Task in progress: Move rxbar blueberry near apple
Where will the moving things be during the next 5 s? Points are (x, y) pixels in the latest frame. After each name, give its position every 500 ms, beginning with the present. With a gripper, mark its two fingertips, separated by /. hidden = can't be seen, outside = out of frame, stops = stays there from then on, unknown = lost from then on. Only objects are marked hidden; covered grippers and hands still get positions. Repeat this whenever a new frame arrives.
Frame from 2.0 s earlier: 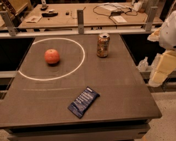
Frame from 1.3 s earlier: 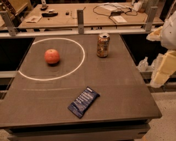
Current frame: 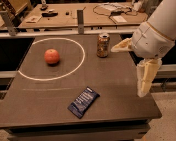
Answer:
robot gripper: (112, 50)/(141, 96) (103, 54)/(135, 97) (94, 57)/(130, 98) (89, 62)/(126, 100) (85, 67)/(122, 103) (84, 68)/(120, 104) (82, 69)/(117, 102) (77, 69)/(111, 99) (73, 71)/(107, 99) (69, 72)/(104, 100) (67, 74)/(103, 101)

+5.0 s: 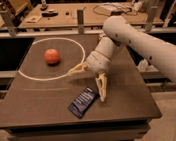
blue rxbar blueberry bar: (84, 102) (84, 102) (84, 102) (84, 102) (84, 102) (84, 103) (84, 103) (88, 97) (89, 86) (89, 77) (86, 73)
robot gripper: (67, 74)/(103, 101) (69, 76)/(105, 104) (70, 78)/(106, 106) (70, 81)/(105, 106) (69, 90)/(100, 106) (74, 93)/(96, 105) (78, 96)/(92, 104) (83, 90)/(95, 101) (85, 77)/(94, 91) (87, 69)/(92, 83) (84, 66)/(87, 79)

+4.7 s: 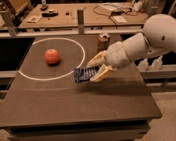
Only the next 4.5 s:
blue rxbar blueberry bar: (89, 74) (84, 73) (76, 70) (68, 68) (64, 67) (61, 67) (59, 67) (58, 68) (59, 68) (61, 67)
robot gripper: (88, 66)/(91, 80) (82, 65)/(85, 78) (75, 63)/(77, 75) (69, 61)/(68, 73) (65, 60)/(63, 71) (63, 60)/(61, 71) (61, 61)/(58, 71) (60, 62)/(58, 72) (63, 59)/(59, 74) (67, 54)/(62, 77)

